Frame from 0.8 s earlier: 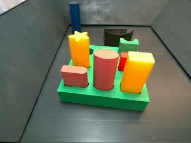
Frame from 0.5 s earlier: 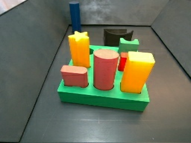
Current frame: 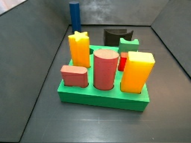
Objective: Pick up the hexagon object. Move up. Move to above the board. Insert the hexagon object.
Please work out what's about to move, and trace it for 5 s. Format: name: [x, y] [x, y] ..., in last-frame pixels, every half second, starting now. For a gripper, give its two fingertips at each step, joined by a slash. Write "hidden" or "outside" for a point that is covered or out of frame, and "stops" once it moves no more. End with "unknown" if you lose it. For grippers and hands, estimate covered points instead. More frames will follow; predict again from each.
blue hexagonal peg: [76, 17] [76, 17] [76, 17] [76, 17] [76, 17] [76, 9] [76, 1] hidden hidden hidden [80, 0]
gripper: outside/[73, 0] [85, 7]/[68, 8] [81, 10]/[73, 11] [80, 9]/[73, 10] [80, 10]/[73, 11] [80, 0]/[72, 1] outside outside outside outside outside

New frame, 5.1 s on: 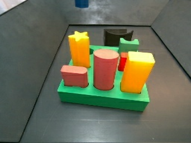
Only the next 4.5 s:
blue hexagonal peg: [81, 0] [86, 0] [92, 0] [90, 1] [85, 9] [85, 22] [84, 31] [86, 38] [86, 38] [87, 41]
gripper: outside outside outside outside outside [92, 12]/[79, 11] [91, 19]/[78, 20] [93, 27]/[81, 27] [93, 28]/[81, 28] [94, 32]/[82, 32]

